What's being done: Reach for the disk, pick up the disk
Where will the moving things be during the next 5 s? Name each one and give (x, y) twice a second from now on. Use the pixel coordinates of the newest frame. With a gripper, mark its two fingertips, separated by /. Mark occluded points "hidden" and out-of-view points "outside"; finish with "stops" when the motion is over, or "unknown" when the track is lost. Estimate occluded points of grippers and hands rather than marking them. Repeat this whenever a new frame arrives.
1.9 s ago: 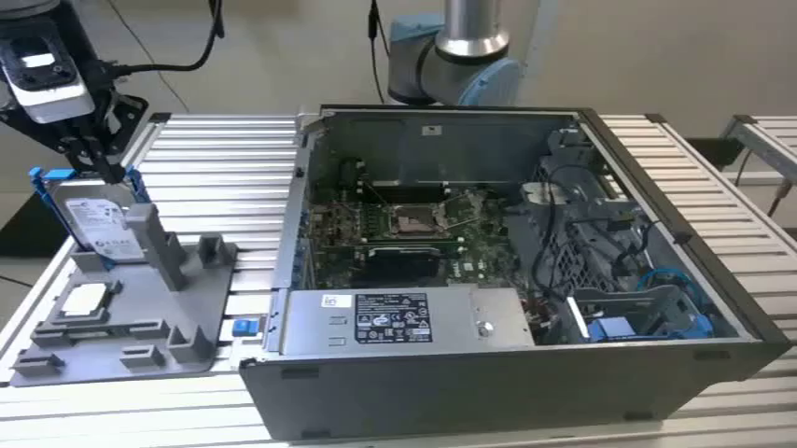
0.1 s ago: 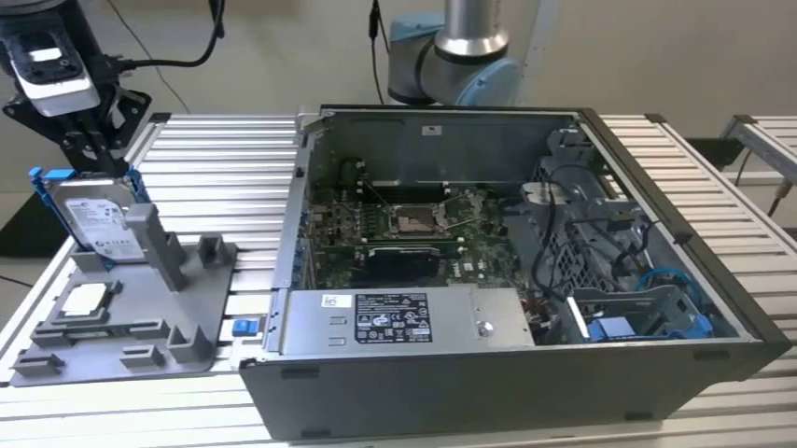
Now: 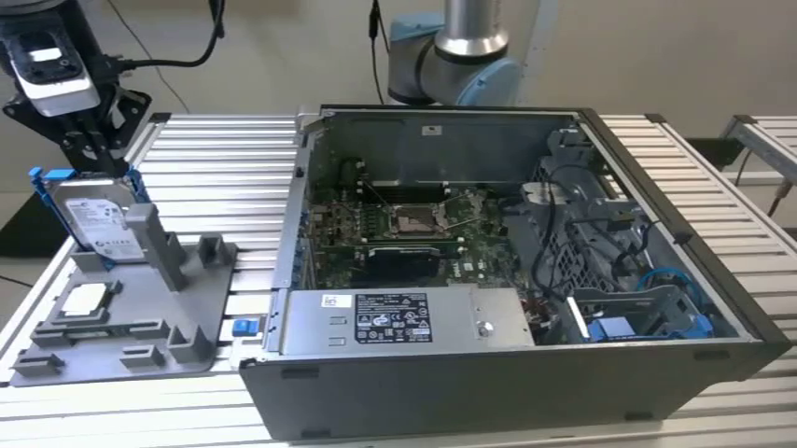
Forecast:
gripper: (121, 170)/(121, 170) (111, 163)/(111, 163) (93, 162)/(93, 162) (77, 163)/(77, 163) (67, 164)/(67, 164) (62, 165)/(62, 165) (56, 168)/(56, 168) stops

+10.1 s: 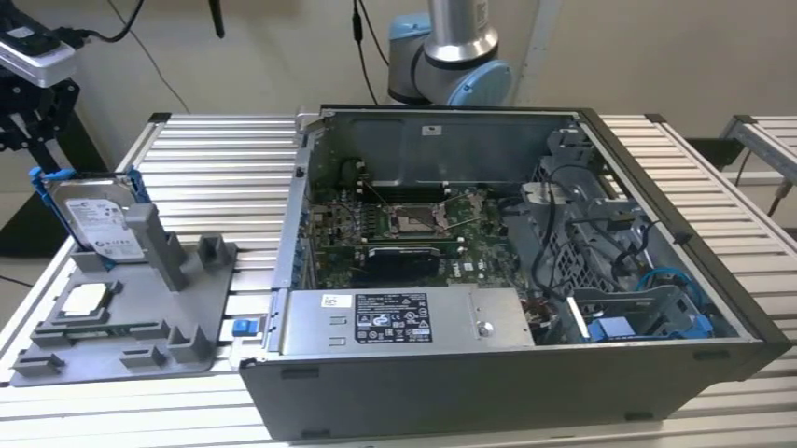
gripper: (50, 169)/(50, 169) (50, 169)/(50, 169) (49, 169)/(49, 169) (49, 170)/(49, 170) (48, 170)/(48, 170) (48, 170)/(48, 170) (49, 171)/(49, 171) (53, 168)/(53, 168) (67, 147)/(28, 177) (76, 141)/(19, 185) (79, 146)/(26, 190)

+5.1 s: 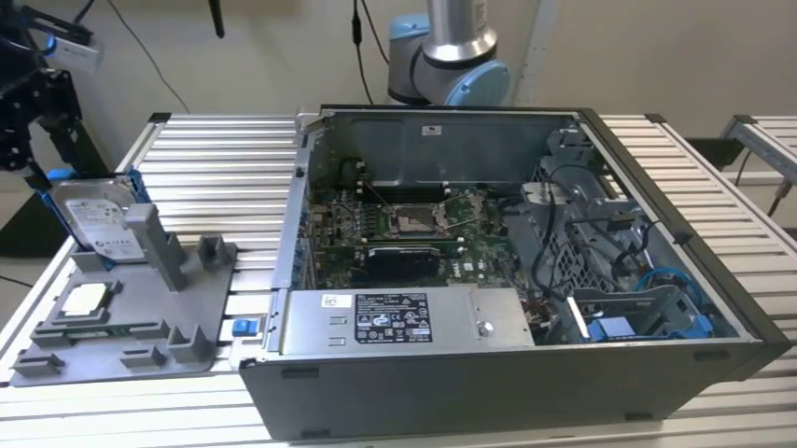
gripper: (79, 147)/(27, 191) (83, 152)/(35, 196) (85, 157)/(40, 202) (86, 163)/(44, 207) (89, 168)/(50, 213) (92, 174)/(55, 218) (94, 179)/(58, 224) (97, 184)/(62, 229) (99, 188)/(66, 233) stops

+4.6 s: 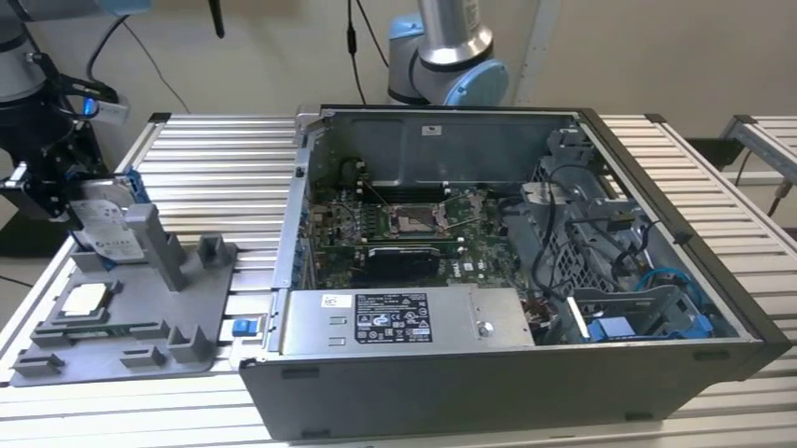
gripper: (101, 189)/(68, 234) (101, 187)/(68, 233) (98, 184)/(64, 230) (96, 186)/(62, 232) (96, 186)/(62, 233) (85, 215)/(85, 215) stops

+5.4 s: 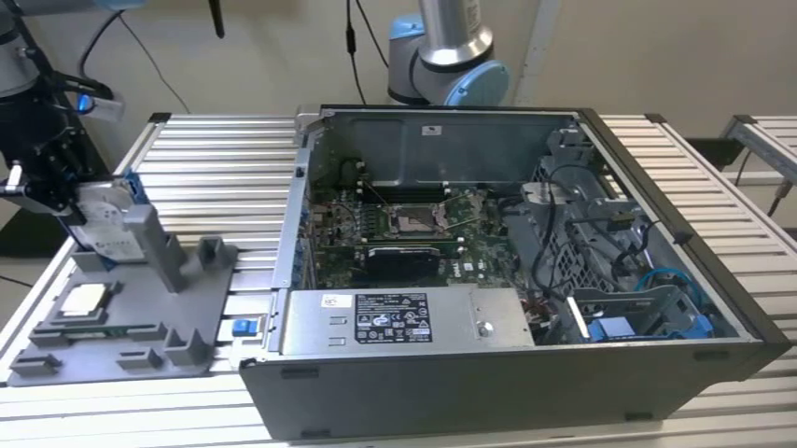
gripper: (83, 218)/(83, 218) (83, 218)/(83, 218) (83, 218)/(83, 218) (83, 218)/(83, 218) (84, 216)/(84, 216) (84, 217)/(84, 217) (84, 217)/(84, 217) (82, 214)/(82, 214) (80, 210)/(80, 210) (78, 207)/(78, 207) (75, 204)/(75, 204)

